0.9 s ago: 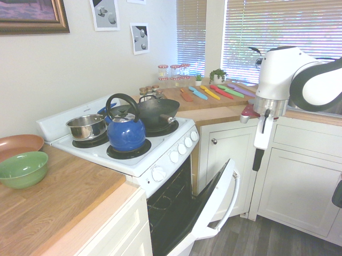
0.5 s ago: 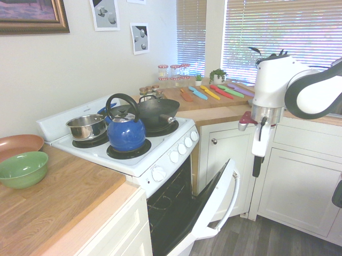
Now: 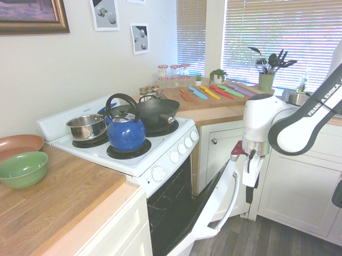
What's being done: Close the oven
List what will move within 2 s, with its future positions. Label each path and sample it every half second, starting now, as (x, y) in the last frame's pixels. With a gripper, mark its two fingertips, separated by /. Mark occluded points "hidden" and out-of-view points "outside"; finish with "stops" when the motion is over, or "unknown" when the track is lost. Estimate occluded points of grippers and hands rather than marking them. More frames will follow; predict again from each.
white oven door: (196, 214) (196, 214) (196, 214) (187, 210) (176, 204)
robot gripper: (249, 203)/(255, 188) (241, 213)/(248, 198) (234, 224)/(240, 208) (220, 220)/(227, 205) (221, 206)/(223, 202)

